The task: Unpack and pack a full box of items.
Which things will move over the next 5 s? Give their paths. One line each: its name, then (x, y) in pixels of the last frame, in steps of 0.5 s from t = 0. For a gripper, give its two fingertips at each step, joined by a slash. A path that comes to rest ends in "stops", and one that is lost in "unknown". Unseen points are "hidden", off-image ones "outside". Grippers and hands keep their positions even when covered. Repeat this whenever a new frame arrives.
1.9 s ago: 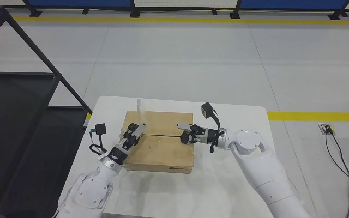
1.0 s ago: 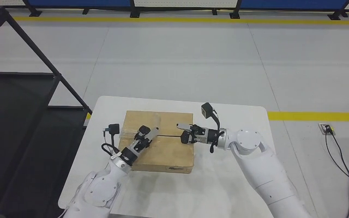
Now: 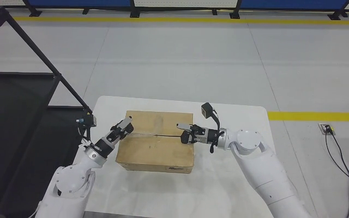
clear packing tape strip: (148, 129) (151, 131) (154, 134) stops
robot's left gripper: (129, 123)/(130, 117) (150, 128)/(157, 121) (158, 130)/(167, 126) (151, 125)/(156, 123) (143, 126)/(147, 125) (132, 129)/(134, 130) (135, 130)/(136, 131) stops
robot's right gripper: (178, 124)/(182, 137) (178, 124)/(182, 137) (178, 124)/(182, 137) (178, 124)/(182, 137) (178, 124)/(182, 137) (176, 123)/(181, 137) (179, 124)/(184, 142) (172, 125)/(179, 145) (172, 124)/(179, 144) (175, 129)/(180, 145) (178, 129)/(185, 147)

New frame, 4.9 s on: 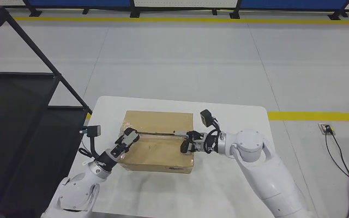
robot's left gripper: (135, 131)/(136, 133) (135, 130)/(136, 133) (134, 129)/(134, 131) (134, 129)/(134, 131) (133, 129)/(134, 131) (134, 129)/(136, 131) (135, 129)/(137, 131) (136, 128)/(139, 129) (136, 127)/(140, 128) (135, 126)/(138, 127) (112, 121)/(107, 118)
robot's right gripper: (175, 130)/(182, 147) (179, 130)/(186, 150) (174, 133)/(180, 146) (175, 134)/(181, 145) (183, 137)/(192, 142) (180, 141)/(195, 130) (176, 148)/(197, 131) (172, 146)/(190, 123) (180, 138)/(180, 138) (177, 132)/(177, 131) (177, 131)/(177, 131)

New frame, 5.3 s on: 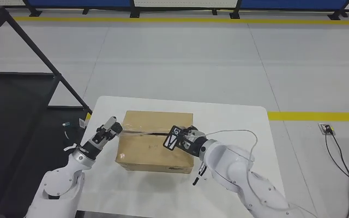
robot's left gripper: (118, 124)/(114, 118) (131, 129)/(131, 122) (138, 130)/(140, 124) (141, 130)/(143, 122) (142, 130)/(143, 121) (143, 130)/(143, 122) (150, 130)/(152, 122) (157, 130)/(159, 122) (111, 121)/(102, 118) (100, 129)/(86, 124) (103, 129)/(90, 124)
robot's right gripper: (176, 130)/(176, 130) (174, 130)/(174, 130) (175, 132)/(175, 131) (174, 133)/(174, 133) (175, 142)/(182, 123) (178, 141)/(203, 114) (173, 142)/(197, 118) (178, 128)/(178, 128) (154, 126)/(154, 125) (150, 131)/(150, 131) (155, 133)/(156, 132)

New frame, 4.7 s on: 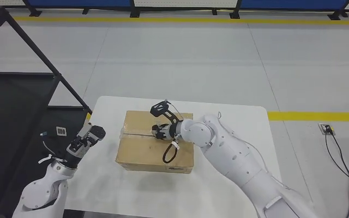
robot's left gripper: (102, 128)/(88, 124) (106, 128)/(94, 124) (109, 128)/(97, 124) (106, 129)/(97, 124) (109, 130)/(102, 126) (109, 130)/(102, 125) (108, 131)/(100, 126) (108, 131)/(101, 126) (105, 132)/(96, 127) (98, 134)/(87, 129) (94, 136)/(82, 132)
robot's right gripper: (152, 132)/(152, 132) (163, 132)/(163, 132) (179, 133)/(179, 133) (182, 130)/(189, 128) (177, 126)/(195, 119) (179, 117)/(179, 121) (170, 128)/(170, 128) (171, 128)/(171, 128) (167, 126)/(167, 126) (154, 128)/(154, 128) (140, 132)/(140, 133)

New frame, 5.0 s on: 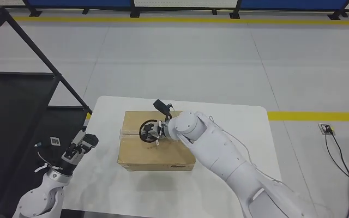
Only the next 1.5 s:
robot's left gripper: (94, 136)/(82, 131) (97, 136)/(85, 131) (101, 134)/(91, 130) (105, 132)/(96, 128)
robot's right gripper: (141, 132)/(141, 132) (141, 132)/(141, 133) (153, 129)/(153, 129) (166, 133)/(166, 133)

